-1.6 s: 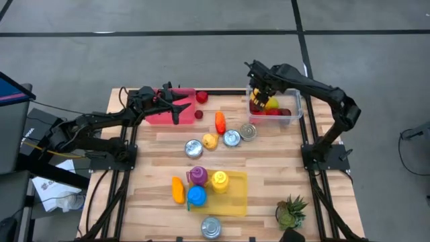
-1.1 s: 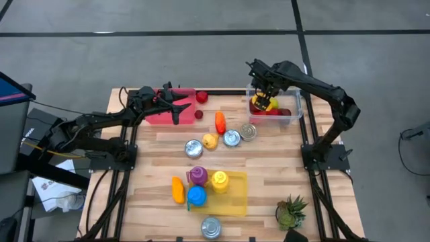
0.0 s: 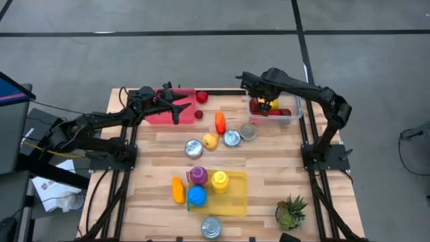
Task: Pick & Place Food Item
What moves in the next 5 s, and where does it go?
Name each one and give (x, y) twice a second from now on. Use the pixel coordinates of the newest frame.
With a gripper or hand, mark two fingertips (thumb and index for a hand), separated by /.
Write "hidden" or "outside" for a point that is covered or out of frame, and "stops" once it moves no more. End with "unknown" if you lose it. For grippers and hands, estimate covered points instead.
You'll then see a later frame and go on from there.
orange-red mango: (220, 122) (220, 122) (220, 122) (220, 122) (218, 123) (217, 117) (215, 96) (238, 91) (261, 95) hidden hidden
robot's right gripper: (267, 103)/(272, 91) (232, 102)/(239, 94) (221, 117)/(227, 111) (218, 124)/(225, 119) (218, 128)/(223, 122) (219, 124)/(222, 119) (206, 98)/(209, 91) (236, 98)/(240, 93) (265, 105)/(271, 101) (262, 106)/(273, 97) (256, 103)/(265, 95)

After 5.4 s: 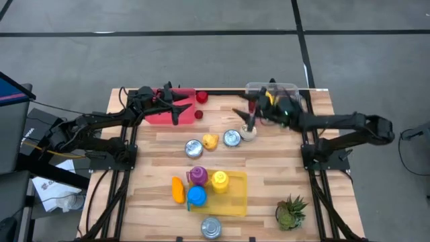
pink plastic bin: (171, 106) (171, 106) (170, 106) (169, 106) (166, 106) (166, 106) (165, 106) (165, 106) (164, 106) stops
robot's left gripper: (190, 97)/(192, 104) (195, 103)/(197, 110) (200, 102)/(201, 111) (198, 109)/(199, 118) (198, 114)/(198, 123) (199, 113)/(199, 119) (200, 113)/(200, 115) (197, 114)/(197, 124) (192, 113)/(192, 123) (194, 116)/(194, 122) (207, 105)/(208, 111)
robot's right gripper: (233, 108)/(238, 95) (242, 123)/(247, 110) (246, 129)/(250, 115) stops

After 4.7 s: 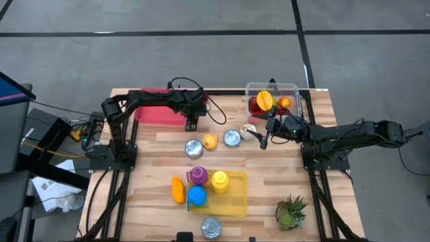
small dark red fruit: hidden hidden (228, 105) (240, 105) (251, 104) (254, 106) stops
hand on the left: outside outside outside outside outside outside outside outside (167, 219)/(156, 216) (171, 215)/(158, 210) (174, 215)/(163, 208)
robot's left gripper: (195, 114)/(195, 121) (217, 100)/(219, 106) (231, 100)/(231, 107) (249, 95)/(249, 102) (252, 99)/(254, 106) (251, 97)/(253, 107) (216, 82)/(219, 93) (198, 70)/(203, 79) (196, 85)/(196, 96) (200, 87)/(199, 98) (202, 92)/(200, 102)
robot's right gripper: (246, 129)/(251, 116) (246, 129)/(251, 116) (250, 118)/(255, 104) (253, 114)/(259, 99) (253, 114)/(259, 99) (253, 113)/(260, 99) (250, 116)/(257, 102) (248, 119)/(254, 104) stops

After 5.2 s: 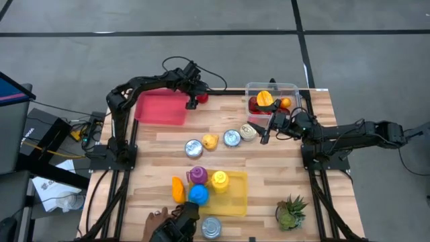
red pomegranate: (202, 97) (203, 97) (205, 101) (211, 106) (216, 123) (217, 125) (217, 126) (218, 125) (218, 120) (230, 113) (244, 105)
hand on the left: (175, 216)/(165, 208) (177, 219)/(169, 212) (183, 229)/(175, 225) (187, 236)/(177, 234) (189, 240)/(181, 235) outside outside outside outside outside outside
robot's left gripper: (202, 93)/(200, 103) (202, 96)/(201, 103) (203, 106)/(203, 107) (202, 111)/(202, 111) (211, 105)/(210, 113) (218, 119)/(215, 130) (222, 123)/(219, 134) (220, 125)/(217, 135) (220, 119)/(218, 128) (236, 102)/(236, 113) (248, 100)/(248, 110)
robot's right gripper: (247, 121)/(252, 107) (247, 122)/(252, 108) (247, 122)/(252, 108) (247, 122)/(252, 108) (246, 124)/(251, 110) (246, 125)/(250, 111) (246, 126)/(250, 112) (246, 126)/(250, 112) (246, 126)/(250, 112) (250, 122)/(254, 107) (263, 123)/(269, 108)

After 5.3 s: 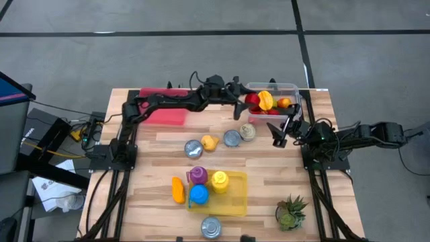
robot's left gripper: (256, 94)/(257, 104) (258, 95)/(259, 105) (256, 97)/(257, 108) (253, 93)/(255, 105) (211, 98)/(212, 109) (187, 114)/(189, 122) (187, 124)/(189, 131) (194, 121)/(196, 130) (189, 118)/(191, 127) (183, 117)/(186, 126) (183, 116)/(186, 126)
robot's right gripper: (267, 122)/(273, 108) (267, 122)/(273, 108) (267, 121)/(273, 107) (264, 121)/(270, 107) (255, 124)/(260, 110) (244, 125)/(248, 112) (244, 129)/(248, 115) (236, 138)/(237, 125) (218, 146)/(216, 134) (212, 152)/(209, 137) (213, 151)/(210, 136)

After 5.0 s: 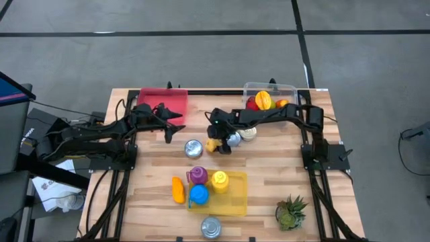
yellow pear: (213, 144) (215, 144) (217, 145) (206, 141) (196, 127) (194, 122) stops
robot's left gripper: (183, 116)/(186, 126) (183, 116)/(186, 125) (183, 116)/(186, 125) (182, 115)/(185, 124) (179, 111)/(182, 121) (185, 117)/(186, 129) (186, 113)/(188, 123) (189, 115)/(190, 125) (192, 114)/(193, 124) stops
robot's right gripper: (213, 151)/(210, 136) (213, 152)/(211, 137) (216, 147)/(215, 138) (206, 144)/(205, 137) (193, 129)/(192, 121) (192, 123)/(192, 115) (193, 126)/(192, 117) (192, 126)/(191, 118) (191, 125)/(190, 117) (191, 126)/(190, 117) (192, 127)/(189, 110)

